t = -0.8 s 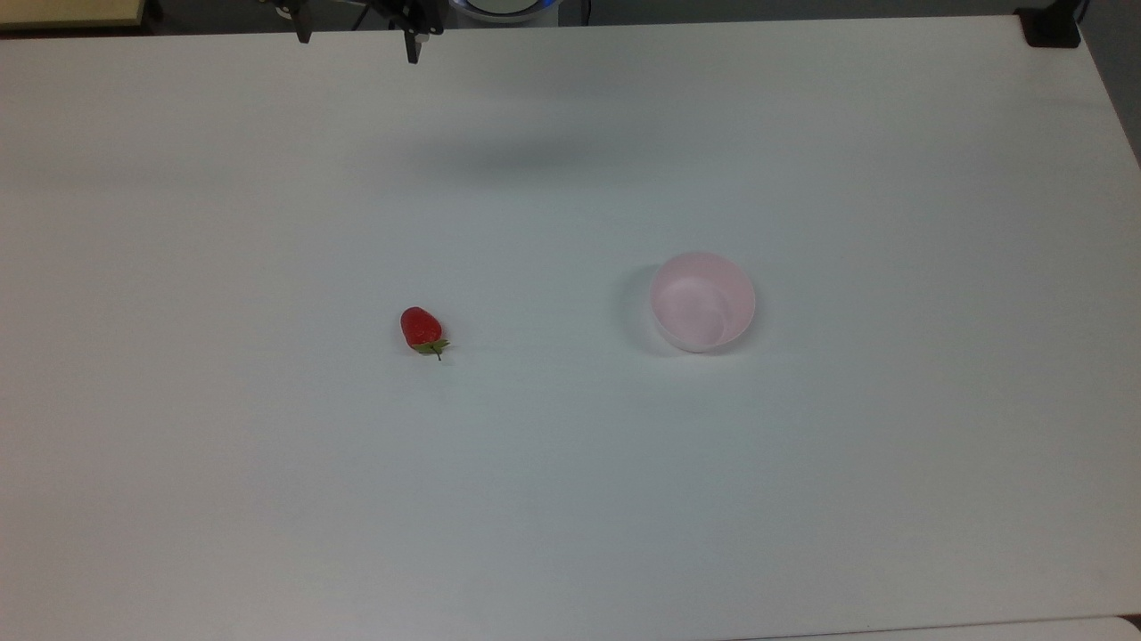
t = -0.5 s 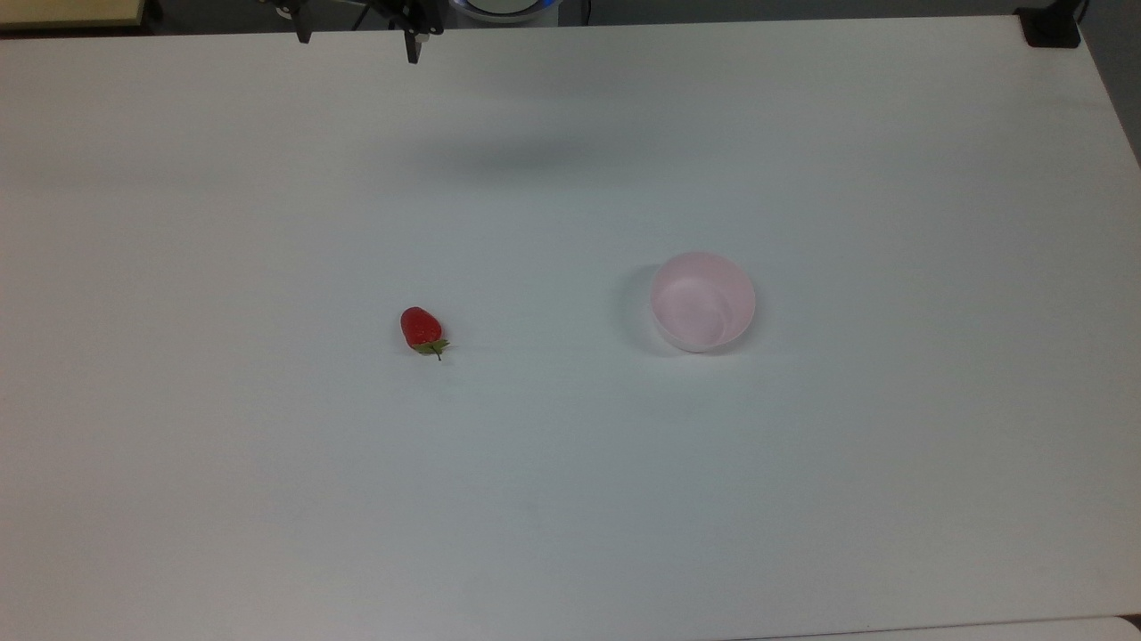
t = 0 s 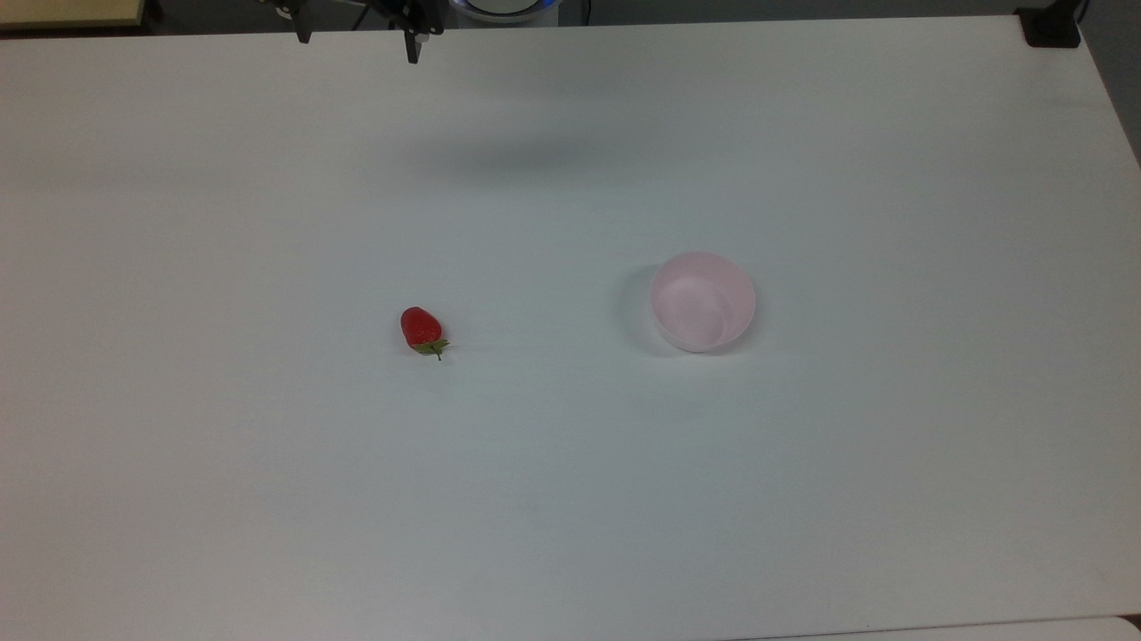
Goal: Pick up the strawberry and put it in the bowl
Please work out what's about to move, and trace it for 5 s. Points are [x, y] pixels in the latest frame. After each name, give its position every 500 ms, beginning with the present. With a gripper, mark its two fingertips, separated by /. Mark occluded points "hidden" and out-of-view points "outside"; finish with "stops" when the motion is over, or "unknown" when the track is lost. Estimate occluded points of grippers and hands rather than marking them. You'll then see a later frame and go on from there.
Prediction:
red strawberry: [423, 331] [423, 331] [423, 331] [423, 331] [423, 331] [423, 331] [423, 331] [423, 331] [423, 331] [429, 332] [498, 326]
gripper: [319, 52]/[413, 67] [319, 56]/[414, 67] [320, 59]/[414, 69] [320, 59]/[414, 69] [320, 59]/[415, 69] [320, 59]/[414, 69] [315, 91]/[410, 96] [329, 222]/[417, 222] [377, 313]/[450, 309] [425, 346]/[464, 342] [448, 346]/[484, 343]

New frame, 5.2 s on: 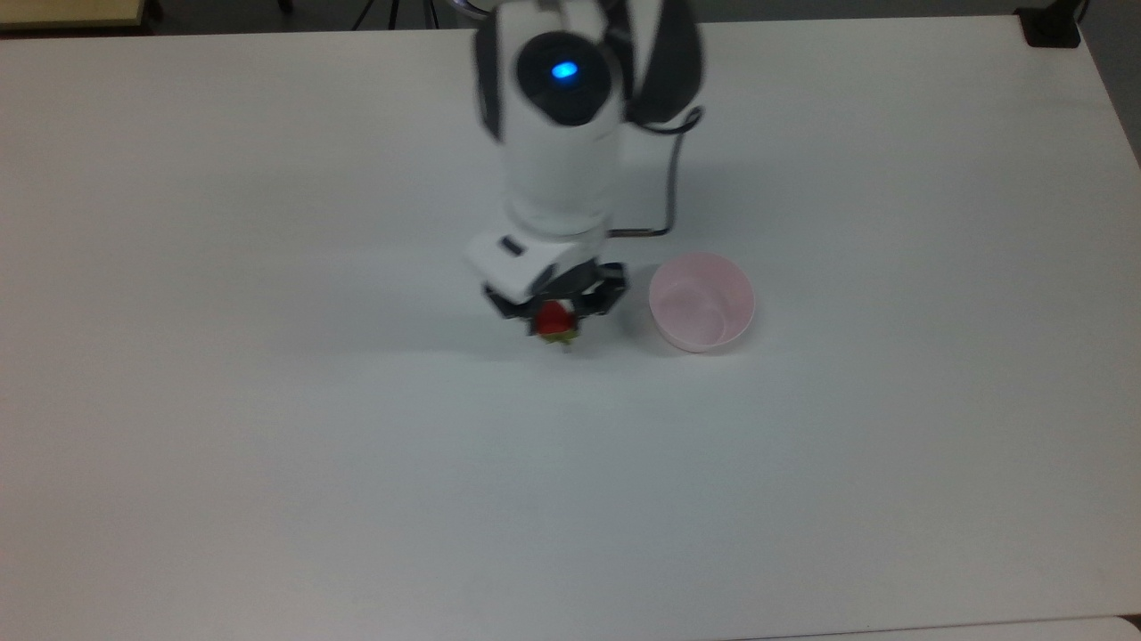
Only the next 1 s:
red strawberry: [554, 320] [692, 296] [707, 297]
gripper: [538, 333]/[575, 330] [678, 300]/[717, 298] [655, 272]/[735, 268]

